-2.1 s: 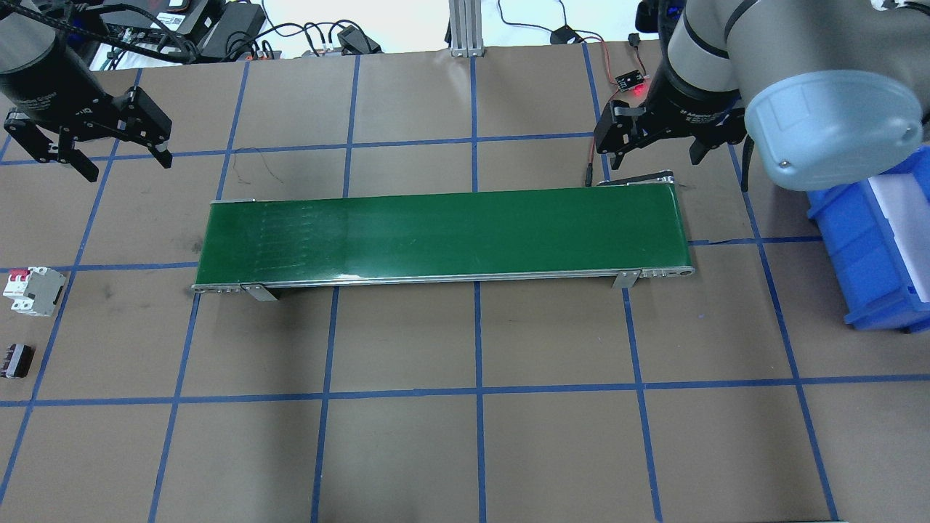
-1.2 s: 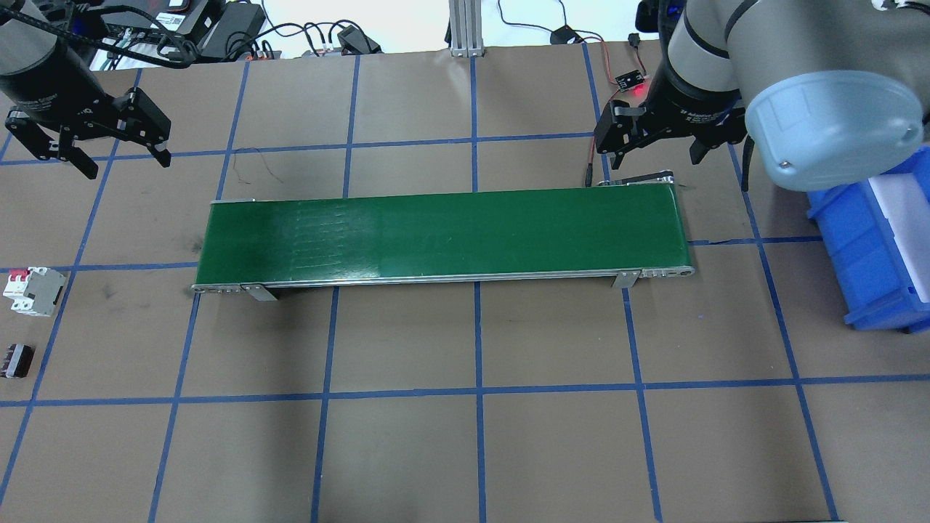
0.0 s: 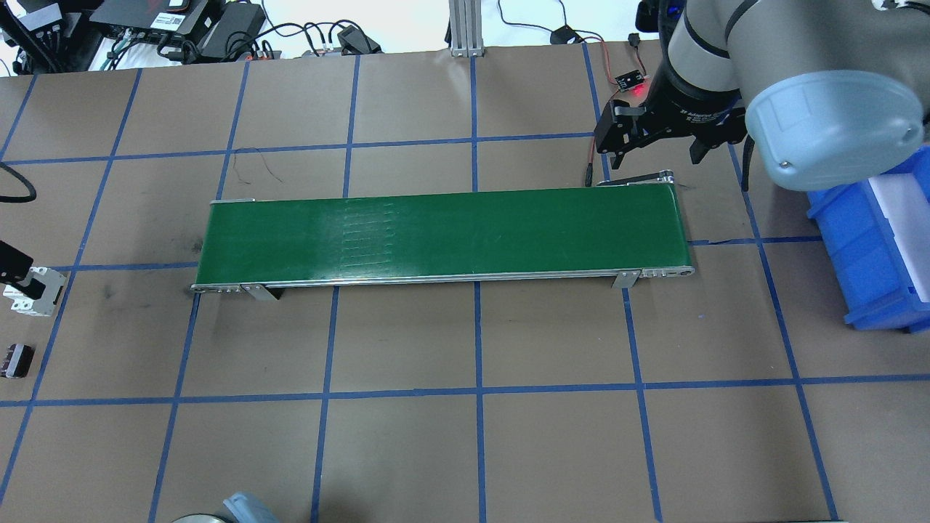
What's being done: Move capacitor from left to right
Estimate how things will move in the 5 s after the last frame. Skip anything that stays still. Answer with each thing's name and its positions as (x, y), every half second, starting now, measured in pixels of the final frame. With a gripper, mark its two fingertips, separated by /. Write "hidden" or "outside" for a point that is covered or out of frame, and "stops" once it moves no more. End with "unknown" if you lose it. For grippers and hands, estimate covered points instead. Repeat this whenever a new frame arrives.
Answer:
robot's left gripper: outside/(38, 294) outside outside outside outside/(8, 350) outside/(19, 347) outside/(35, 354) stops

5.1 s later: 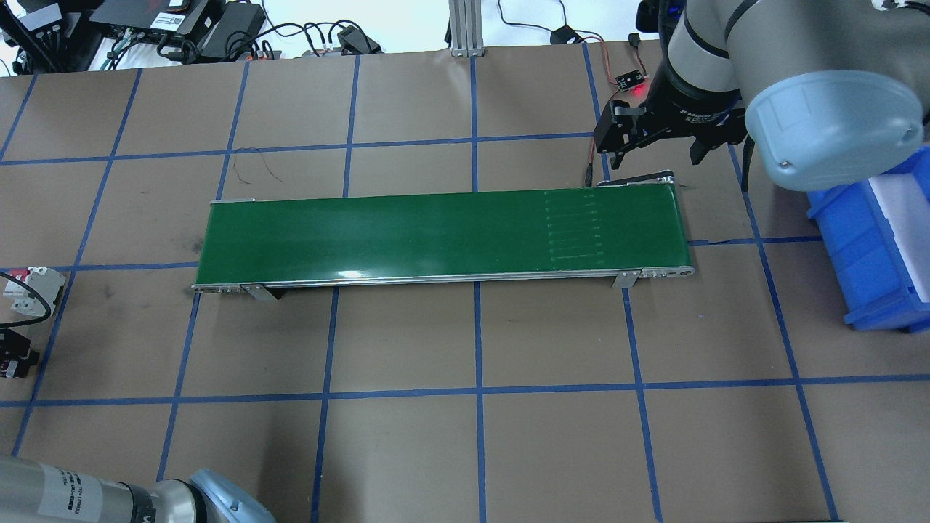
black cylindrical capacitor: (16, 360) (7, 370) hidden (12, 353) (60, 320) (136, 270) (186, 248) (214, 239) (231, 236) stops
robot's left gripper: outside/(31, 361) outside/(15, 374) outside outside (47, 326)/(70, 320) (139, 268)/(161, 265) (183, 250)/(205, 251) (210, 234)/(229, 236) (226, 239)/(245, 241) stops

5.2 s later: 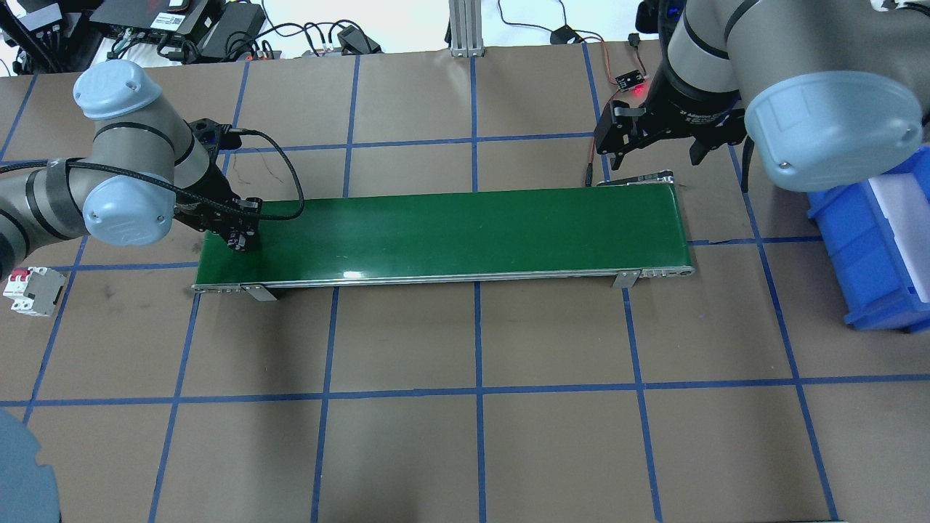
black cylindrical capacitor: (238, 237) (244, 238) (266, 237) (304, 235) (321, 234) (339, 234) (361, 234) (386, 232) (408, 231) (429, 230) (450, 230)
robot's left gripper: (232, 240)/(251, 240) (232, 243)/(253, 243) (200, 218)/(255, 217) (201, 174)/(258, 165) (185, 191)/(244, 182) (177, 202)/(239, 195) (183, 260)/(245, 250) (169, 262)/(234, 255) (159, 263)/(225, 258) stops
robot's right gripper: (616, 163)/(689, 159) (616, 163)/(689, 159) (616, 162)/(689, 159) (616, 161)/(689, 157) (616, 163)/(689, 159) (615, 168)/(687, 164) (615, 185)/(687, 182) (626, 192)/(694, 190) (607, 188)/(670, 189) (597, 189)/(657, 191) (593, 200)/(651, 202)

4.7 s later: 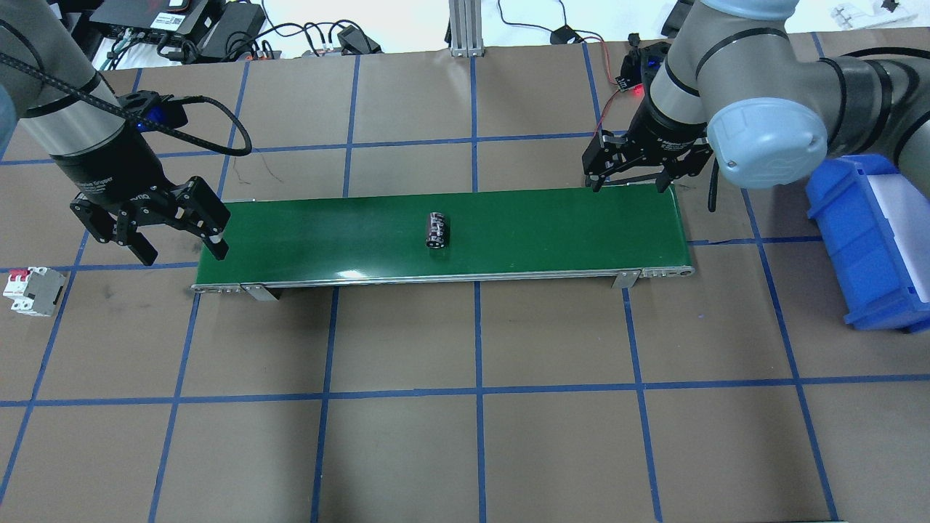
black cylindrical capacitor: (437, 230) (458, 230) (479, 229) (500, 228) (523, 226) (545, 225) (569, 225) (592, 224) (611, 224) (623, 220) (661, 195)
robot's right gripper: (597, 187)/(656, 189) (587, 207)/(644, 211) (578, 213)/(633, 217) (579, 212)/(633, 216) (577, 208)/(631, 213) (577, 203)/(631, 208) (576, 207)/(629, 212) (580, 213)/(627, 216) (592, 221)/(627, 222) (602, 228)/(625, 229) (639, 202)/(660, 201)

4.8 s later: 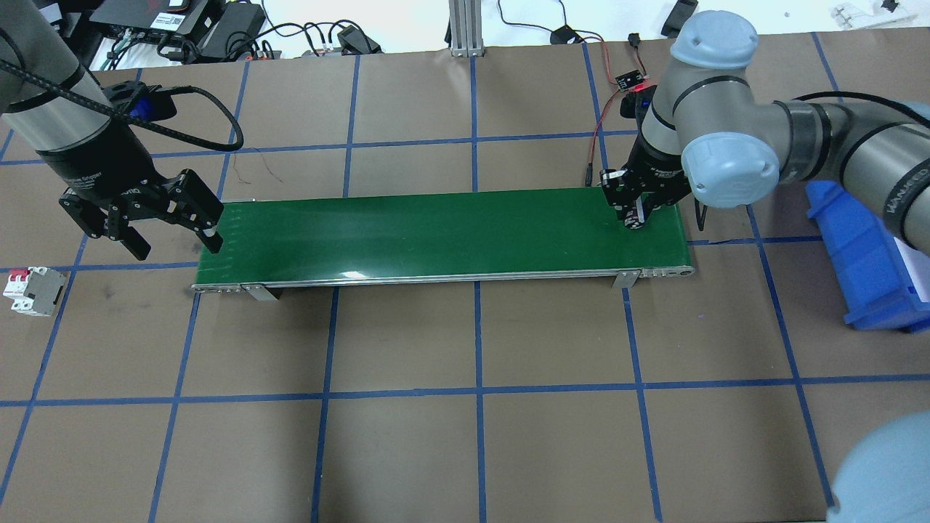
black cylindrical capacitor: (634, 214) (709, 166) (870, 158) hidden hidden hidden (911, 216) (897, 211) stops
robot's left gripper: (148, 256)/(216, 250) (145, 254)/(213, 247) (129, 218)/(199, 213) (103, 199)/(177, 196) (101, 184)/(175, 182) (108, 184)/(181, 181) stops
robot's right gripper: (619, 218)/(639, 219) (696, 167)/(720, 164) (857, 162)/(885, 157) outside (928, 214)/outside (896, 238)/(917, 236) (901, 219)/(922, 217) (895, 207)/outside (929, 164)/outside (914, 135)/outside (781, 118)/(857, 116)

